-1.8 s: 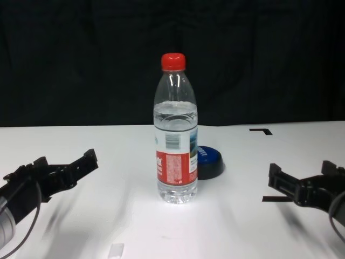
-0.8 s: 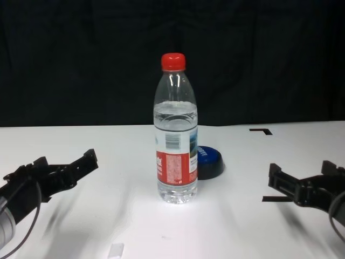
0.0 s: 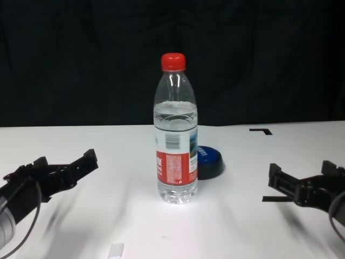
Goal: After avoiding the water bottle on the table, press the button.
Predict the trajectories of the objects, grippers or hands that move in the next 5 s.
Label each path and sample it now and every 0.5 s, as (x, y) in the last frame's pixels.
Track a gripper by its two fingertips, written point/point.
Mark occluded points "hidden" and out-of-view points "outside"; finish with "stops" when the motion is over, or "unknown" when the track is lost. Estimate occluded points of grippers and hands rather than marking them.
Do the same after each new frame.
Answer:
robot's left gripper: (30, 143)/(80, 147) (27, 141)/(77, 145) (21, 127)/(72, 135) (26, 105)/(78, 121) (38, 91)/(87, 117) (53, 93)/(100, 121) (68, 93)/(113, 120) (83, 92)/(125, 118) (93, 92)/(135, 118) (97, 95)/(139, 121) (104, 99)/(146, 125)

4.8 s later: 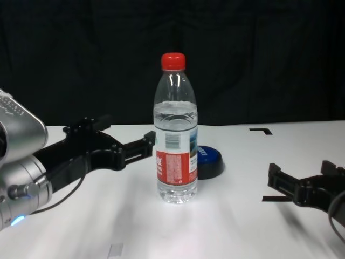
robot's left gripper: (101, 97)/(143, 124) (108, 100)/(150, 126) (114, 100)/(155, 125) (116, 98)/(156, 123) (118, 96)/(157, 121) (120, 95)/(159, 119) (119, 95)/(157, 119) (107, 94)/(148, 117) (81, 90)/(125, 112) (51, 90)/(100, 111) (22, 96)/(76, 117)

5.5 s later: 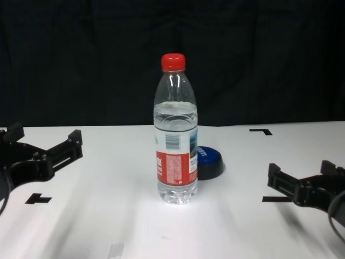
robot's left gripper: (7, 104)/(65, 124) (5, 108)/(64, 128) (16, 104)/(73, 125) (30, 93)/(84, 115) (40, 85)/(91, 107) (46, 79)/(94, 102) (50, 76)/(97, 98) (59, 75)/(104, 97) (66, 75)/(110, 96) (72, 75)/(114, 97) (79, 78)/(119, 98)

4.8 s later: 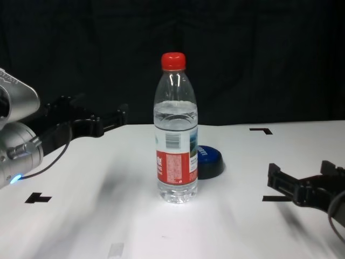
robot's left gripper: (76, 77)/(117, 98) (82, 78)/(121, 99) (86, 78)/(124, 98) (91, 76)/(129, 96) (97, 76)/(133, 96) (101, 77)/(137, 97) (106, 78)/(141, 97) (108, 79)/(143, 98) (111, 78)/(145, 97) (111, 78)/(146, 97) (103, 76)/(138, 95)

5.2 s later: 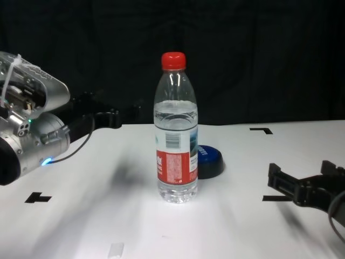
robot's left gripper: (97, 74)/(134, 93) (84, 72)/(123, 92) (73, 72)/(115, 92) (64, 72)/(108, 92) (56, 72)/(102, 93) (49, 73)/(97, 94) (42, 74)/(92, 95) (32, 75)/(85, 96) (23, 78)/(79, 98) (16, 82)/(74, 102) (12, 90)/(71, 109)

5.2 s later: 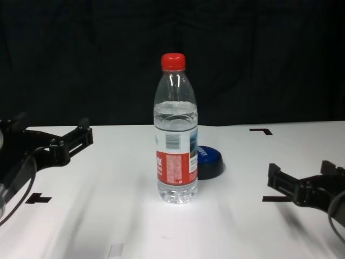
robot's left gripper: (11, 94)/(71, 113) (12, 103)/(73, 121) (14, 108)/(75, 125) stops
robot's right gripper: (272, 158)/(322, 157) (272, 158)/(322, 157) (272, 158)/(322, 157) (272, 158)/(322, 157) (272, 158)/(322, 157) (271, 157)/(322, 156) (268, 151)/(318, 149) (269, 136)/(319, 132) (268, 125)/(317, 119) (263, 120)/(310, 113) (259, 120)/(304, 113)

